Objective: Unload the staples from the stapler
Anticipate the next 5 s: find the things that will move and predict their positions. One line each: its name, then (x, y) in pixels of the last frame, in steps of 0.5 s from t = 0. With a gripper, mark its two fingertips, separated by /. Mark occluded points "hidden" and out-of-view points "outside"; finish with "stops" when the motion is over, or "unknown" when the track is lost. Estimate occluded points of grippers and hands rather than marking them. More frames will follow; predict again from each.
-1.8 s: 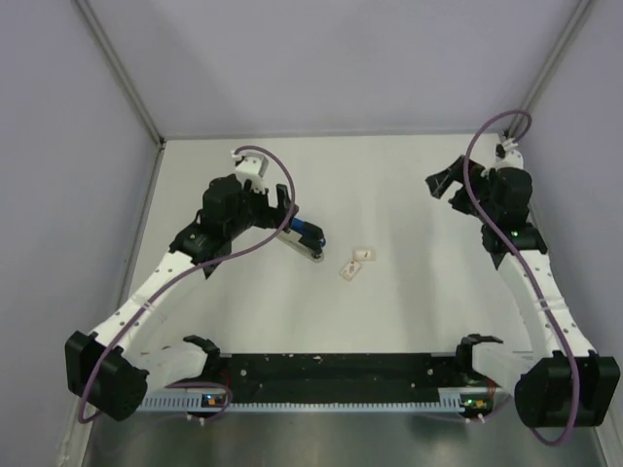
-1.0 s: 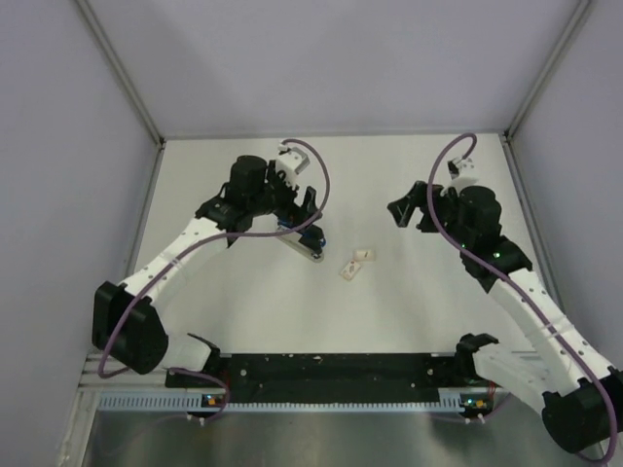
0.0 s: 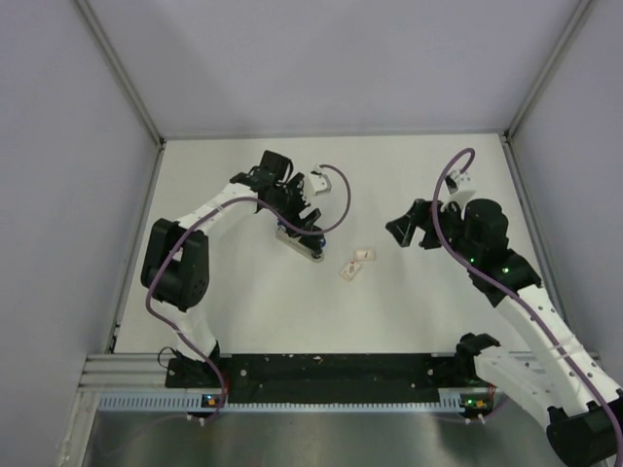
blue and black stapler: (304, 232) (304, 232) (304, 230) (305, 228) (304, 223) (307, 212) (312, 210) (318, 261) (319, 274) stops
grey and black stapler: (300, 244) (300, 244) (299, 245) (298, 246) (295, 254) stops
robot's left gripper: (299, 209)/(310, 233) (301, 209)/(311, 232) (304, 215)/(312, 236) (309, 219)/(315, 233) (308, 215)/(312, 222) (304, 202)/(309, 209) (315, 196)/(320, 204) (321, 252)/(323, 259) (322, 263)/(323, 270) stops
robot's right gripper: (387, 224)/(416, 222) (386, 227)/(414, 224) (385, 227)/(413, 224) (384, 228)/(412, 224) (384, 228)/(411, 224) (382, 229)/(409, 226) (375, 227)/(398, 216) (358, 266)/(369, 238) (342, 278)/(349, 252) (335, 271)/(339, 253) (334, 271)/(337, 255)

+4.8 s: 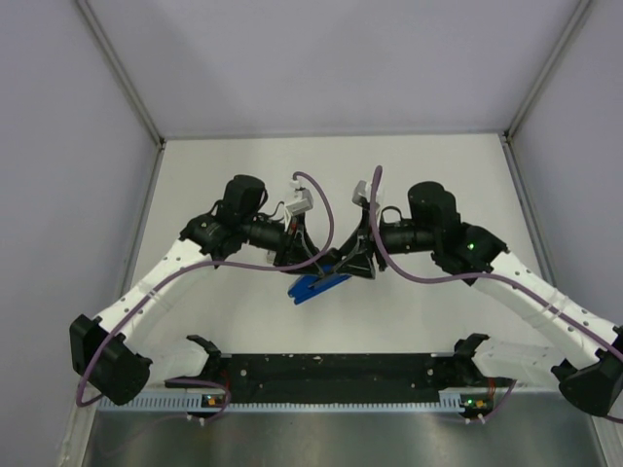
blue and black stapler: (319, 277) (319, 277) (319, 276) (315, 272) (308, 265) (301, 262) (295, 258) (285, 258) (282, 268) (280, 272) (285, 258)
robot's left gripper: (324, 265)/(324, 272) (325, 264)/(325, 271) (325, 265)/(325, 272) (325, 249)/(325, 257) (322, 235)/(323, 243) (314, 216)/(317, 224) (306, 204)/(311, 210) (288, 204)/(296, 205) (285, 215)/(294, 215) (281, 235)/(291, 235) (277, 239)/(286, 240)
robot's right gripper: (334, 269)/(337, 254) (335, 271)/(337, 261) (336, 269)/(337, 266) (342, 276)/(343, 273) (335, 286)/(336, 283) (311, 308)/(311, 305) (301, 308)/(302, 305) (297, 312)/(298, 311) (293, 320)/(293, 320) (279, 310)/(279, 310) (277, 309)/(277, 308)

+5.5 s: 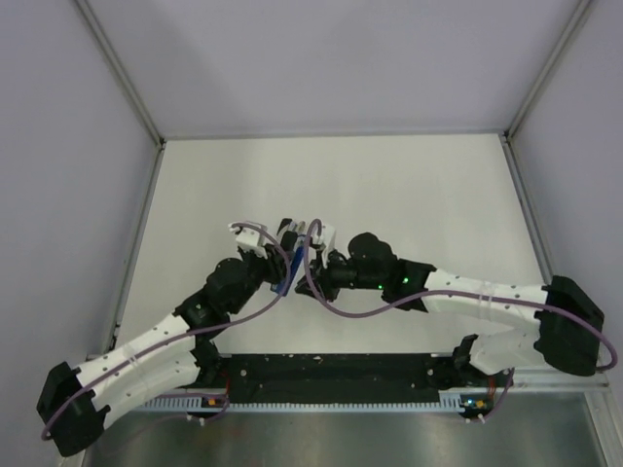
blue and black stapler: (290, 263) (311, 286) (311, 307) (309, 306) (307, 305) (305, 304) (305, 302) (308, 293) (307, 293) (309, 281) (311, 287)
robot's left gripper: (283, 248)/(292, 251) (313, 269)/(318, 278) (318, 292)/(319, 302) (319, 293)/(320, 304) (317, 289)/(319, 300) (317, 285)/(320, 294) (318, 281)/(321, 291) (318, 262)/(320, 273) (316, 262)/(317, 273) (314, 258)/(315, 269) (319, 268)/(321, 279)
robot's right gripper: (295, 289)/(297, 284) (328, 284)/(337, 263) (335, 301)/(341, 279) (327, 302)/(328, 293) (326, 304)/(327, 295) (323, 302)/(324, 293) (322, 298)/(324, 290) (331, 329)/(330, 305) (338, 324)/(338, 299) (345, 301)/(350, 274) (343, 292)/(348, 263)

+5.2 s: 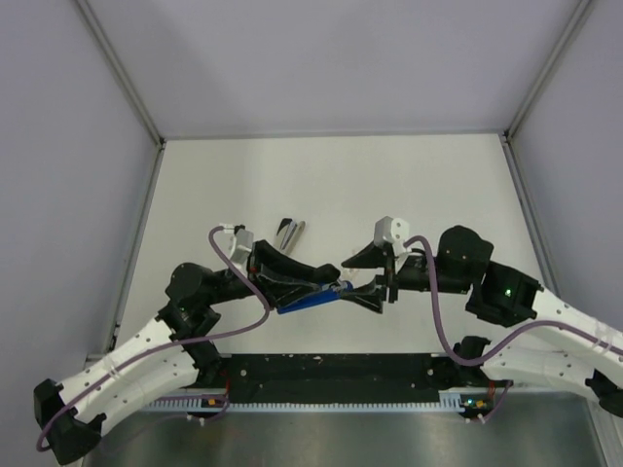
blue and black stapler: (311, 290) (312, 289) (307, 287) (301, 278) (295, 269) (290, 264) (289, 268) (289, 270) (288, 272) (283, 263) (284, 256)
robot's left gripper: (321, 272)/(321, 283) (321, 272)/(322, 283) (316, 264)/(318, 275) (288, 215)/(294, 223) (310, 211)/(317, 217) (305, 215)/(313, 219) (300, 220)/(307, 224) (309, 234)/(314, 242) (304, 227)/(309, 234) (288, 207)/(293, 214) (300, 201)/(305, 208)
robot's right gripper: (337, 293)/(341, 265) (329, 286)/(330, 278) (327, 286)/(327, 283) (311, 262)/(313, 260) (289, 319)/(289, 316) (289, 320)/(289, 317) (295, 321)/(296, 318) (310, 317)/(311, 314) (303, 317)/(304, 314) (291, 319)/(291, 316) (277, 320)/(278, 316)

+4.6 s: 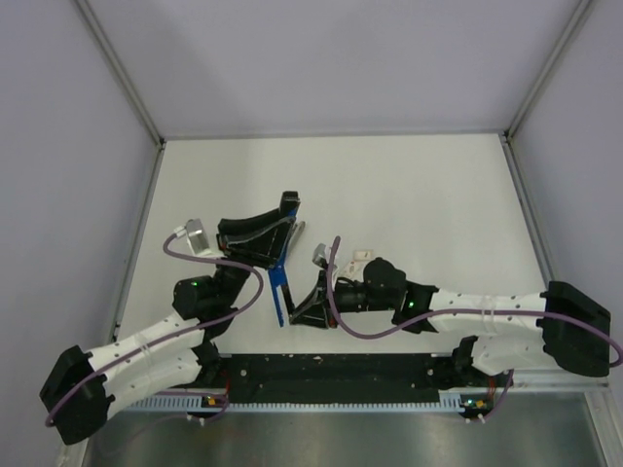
blue and black stapler: (282, 262) (285, 254) (286, 256) (287, 262) (285, 267) (285, 277) (285, 283) (287, 278) (291, 270) (292, 263) (291, 258)
robot's left gripper: (289, 206)/(293, 213) (301, 201)/(307, 208) (296, 192)/(303, 200) (294, 207)/(301, 215) (296, 215)/(305, 218) (293, 230)/(302, 232) (293, 239)/(302, 240) (291, 243)/(300, 245) (295, 240)/(303, 245) (290, 223)/(300, 229) (291, 211)/(301, 217)
robot's right gripper: (289, 319)/(290, 316) (275, 319)/(276, 316) (270, 311)/(271, 308) (282, 319)/(283, 316) (274, 325)/(276, 321) (276, 331)/(281, 324) (282, 334)/(288, 324) (286, 334)/(292, 323) (282, 307)/(288, 294) (303, 301)/(308, 288) (299, 309)/(299, 308)

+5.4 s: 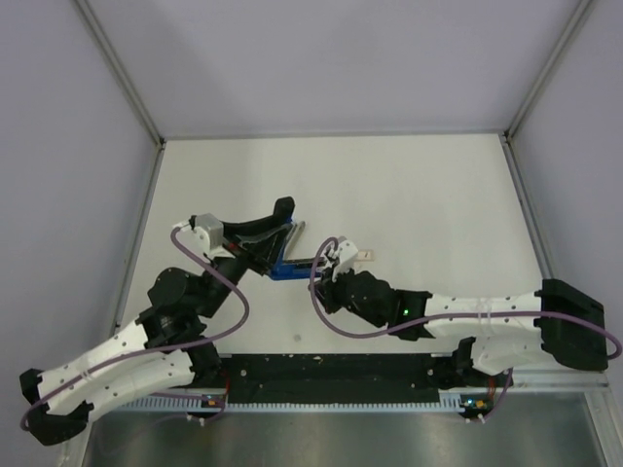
blue and black stapler: (289, 255) (302, 257) (302, 246) (285, 209) (264, 185) (245, 190) stops
robot's left gripper: (281, 216)/(290, 222) (296, 238)/(304, 244) (300, 240)/(309, 245) (278, 194)/(289, 196) (259, 172)/(269, 171) (237, 181)/(246, 180) (238, 185)/(247, 185) (226, 169)/(256, 166) (266, 209)/(295, 207) (272, 228)/(299, 227) (251, 223)/(280, 223)
robot's right gripper: (310, 284)/(310, 284) (311, 262)/(312, 261) (315, 256)/(315, 256) (345, 255)/(346, 255) (348, 269)/(348, 268) (348, 275)/(350, 274) (348, 278)/(352, 276) (345, 281)/(351, 277) (343, 284)/(350, 279) (327, 277)/(338, 271) (293, 247)/(309, 245)

